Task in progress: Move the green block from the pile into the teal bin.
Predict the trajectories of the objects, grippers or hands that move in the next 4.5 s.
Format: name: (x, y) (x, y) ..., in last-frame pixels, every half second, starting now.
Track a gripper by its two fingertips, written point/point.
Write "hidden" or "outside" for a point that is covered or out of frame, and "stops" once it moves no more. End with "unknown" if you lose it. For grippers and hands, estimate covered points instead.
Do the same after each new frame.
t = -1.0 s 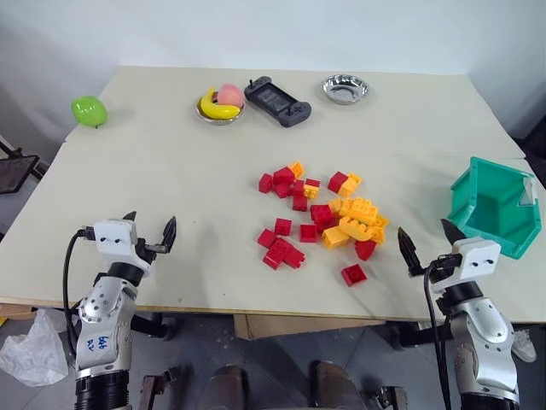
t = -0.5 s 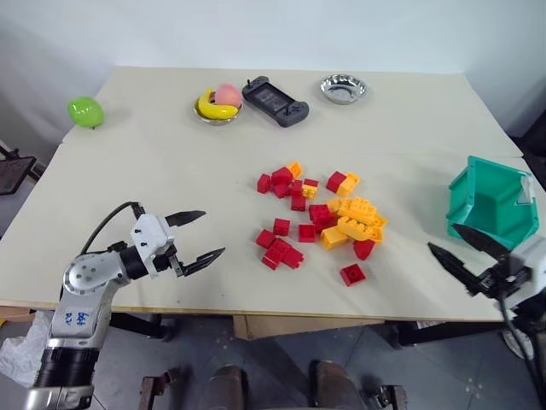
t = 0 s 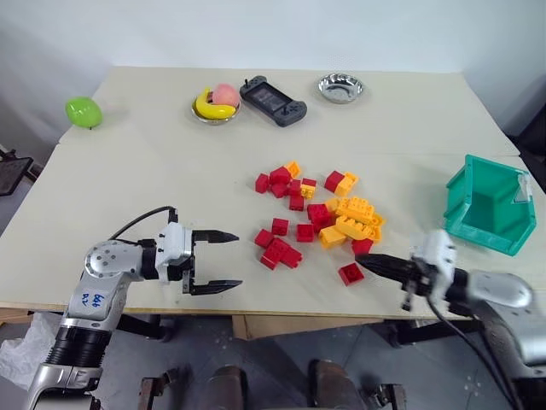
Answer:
green block: hidden hidden hidden (371, 201) (361, 198) (363, 190) (358, 187) (457, 164) (510, 188) (475, 203)
large yellow block: (355, 209) (377, 176) (385, 156) (401, 161) (390, 159) (390, 157) (386, 156) (392, 158) stops
long yellow block: (352, 228) (349, 217) (337, 220) (352, 225) (342, 223) stops
flat yellow block: (373, 220) (375, 213) hidden (387, 209) (377, 206) stops
left gripper: (239, 238)/(242, 282) (239, 235)/(246, 277) (240, 233)/(247, 274) (238, 220)/(250, 259) (244, 220)/(253, 260) (240, 223)/(253, 261) (241, 221)/(254, 261) (282, 206)/(295, 247) (288, 198)/(302, 238) (253, 197)/(270, 232)
right gripper: (355, 259)/(358, 255) (352, 208)/(355, 204) (312, 199)/(316, 196) (391, 225)/(399, 213) (404, 243)/(430, 218) (345, 207)/(369, 187) (348, 196)/(363, 185) (440, 173)/(457, 161) (478, 192)/(503, 174) (426, 203)/(462, 175)

